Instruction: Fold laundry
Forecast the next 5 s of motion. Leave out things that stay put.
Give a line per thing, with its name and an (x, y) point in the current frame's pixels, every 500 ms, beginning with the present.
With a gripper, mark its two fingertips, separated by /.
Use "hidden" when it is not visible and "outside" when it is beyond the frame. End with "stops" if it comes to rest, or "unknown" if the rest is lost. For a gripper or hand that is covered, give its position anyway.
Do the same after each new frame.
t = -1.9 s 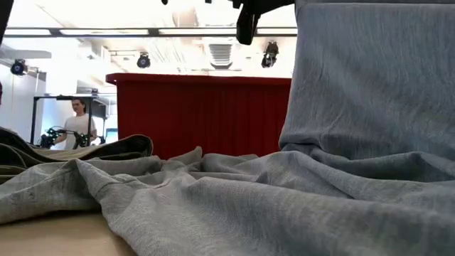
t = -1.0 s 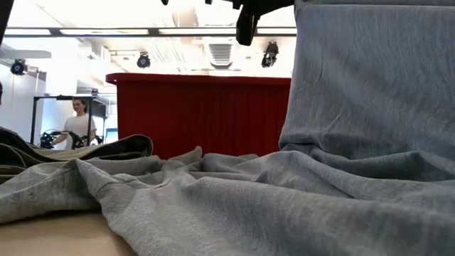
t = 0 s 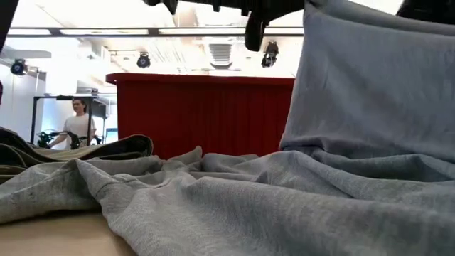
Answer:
grey t-shirt: (299, 171) (281, 186) (273, 191) (270, 194) (270, 195) (270, 195) (269, 195) (266, 196) (266, 196) (265, 197) (271, 197)
left gripper: (323, 5)/(318, 1) (377, 36)/(371, 39) (431, 74)/(423, 80) (442, 53)/(417, 80) (337, 97)/(315, 119) (259, 153)/(245, 158) (238, 166)/(223, 167) (222, 165)/(207, 164) (213, 150)/(199, 150) (204, 135)/(191, 136) (197, 122)/(185, 124)
right gripper: (454, 32)/(454, 28) (454, 107)/(454, 103) outside (400, 112)/(412, 105) (407, 135)/(421, 134) (429, 154)/(441, 155) (443, 158)/(453, 158) (418, 157)/(433, 158) (377, 156)/(391, 157) (335, 155)/(349, 157) (334, 157)/(346, 156)

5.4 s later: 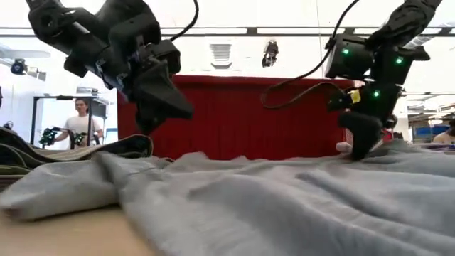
grey t-shirt: (281, 198) (286, 196) (288, 196) stops
left gripper: (193, 114)/(181, 116) (239, 143)/(228, 142) (231, 168)/(219, 166) (217, 148)/(207, 147) (217, 78)/(205, 84) (307, 173)/(277, 162) (371, 234)/(326, 214) (403, 243)/(347, 223) (428, 250)/(364, 231) (429, 251)/(366, 233) (430, 251)/(374, 237)
right gripper: (354, 160)/(363, 155) (352, 134)/(361, 129) (372, 150)/(384, 148) (387, 158)/(398, 156) outside outside outside outside outside outside outside

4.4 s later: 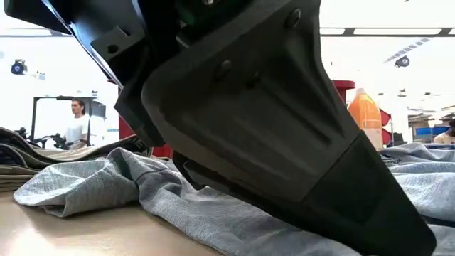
grey t-shirt: (290, 196) (290, 196) (290, 196) (288, 196) (286, 196) (284, 197) (283, 198) (263, 202) (256, 203) stops
left gripper: (429, 251)/(365, 232) (429, 251)/(373, 236) (430, 252)/(380, 240) (337, 245)/(311, 236) (263, 240)/(257, 233) (270, 245)/(264, 237) (277, 250)/(270, 242) (160, 255)/(196, 255) (89, 255)/(124, 255) (46, 255)/(78, 255) (46, 255)/(78, 255)

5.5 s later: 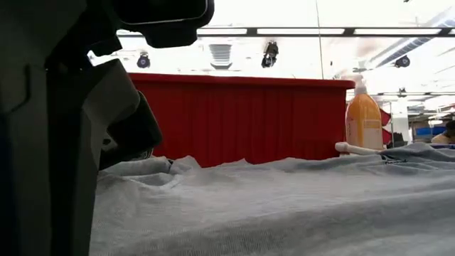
grey t-shirt: (254, 203) (254, 203) (254, 203) (254, 203) (254, 203) (253, 203) (252, 203) (249, 203) (241, 204) stops
left gripper: (46, 255)/(78, 255) (46, 255)/(78, 255) (46, 255)/(78, 255) (46, 255)/(78, 255) (46, 255)/(78, 255) (36, 255)/(68, 255) (21, 255)/(53, 255) (11, 255)/(36, 255) (0, 183)/(7, 179) (214, 79)/(204, 85) (403, 69)/(385, 80)

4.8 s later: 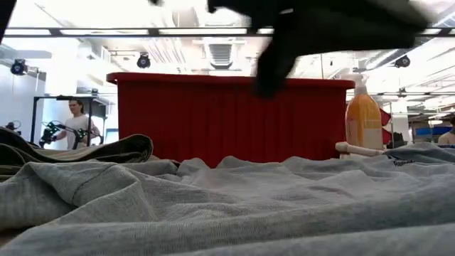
grey t-shirt: (238, 204) (237, 204) (237, 204) (237, 204) (237, 204) (237, 204) (237, 204) (229, 197) (230, 195) (232, 195) (241, 195)
left gripper: (428, 23)/(409, 41) (366, 138)/(349, 138) (273, 160)/(260, 151) (171, 97)/(168, 94) (123, 119)/(135, 118) (74, 140)/(102, 143) (64, 177)/(79, 174) (143, 94)/(153, 90) (166, 66)/(174, 61) (169, 62)/(177, 57) (175, 56)/(182, 51)
right gripper: outside outside outside outside outside (252, 72)/(264, 105) (225, 75)/(238, 103) (184, 45)/(193, 62) (171, 41)/(183, 66) (168, 59)/(181, 78) (184, 79)/(192, 78)

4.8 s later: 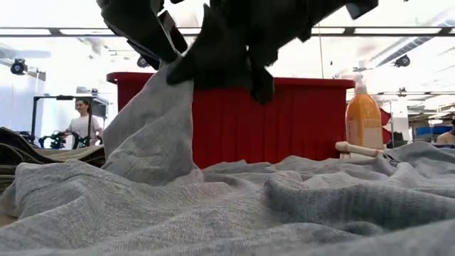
grey t-shirt: (233, 195) (252, 196) (291, 185) (305, 178) (306, 176) (305, 175) (304, 174) (305, 166) (306, 158) (374, 147) (380, 150)
left gripper: (171, 63)/(178, 58) (181, 45)/(188, 41) (205, 68)/(214, 66) (260, 88)/(271, 81) (277, 121)/(295, 114) (266, 134)/(285, 130) (255, 148)/(276, 146) (243, 149)/(260, 147) (231, 149)/(244, 149) (229, 149)/(239, 149) (228, 145)/(238, 145)
right gripper: (168, 80)/(178, 80) (206, 76)/(213, 74) (257, 29)/(263, 28) (277, 14)/(284, 12) (277, 0)/(284, 0) (276, 0)/(283, 0) (274, 0)/(281, 0) (291, 0)/(299, 0) (309, 0)/(316, 0) (370, 11)/(377, 9) (426, 61)/(435, 58)

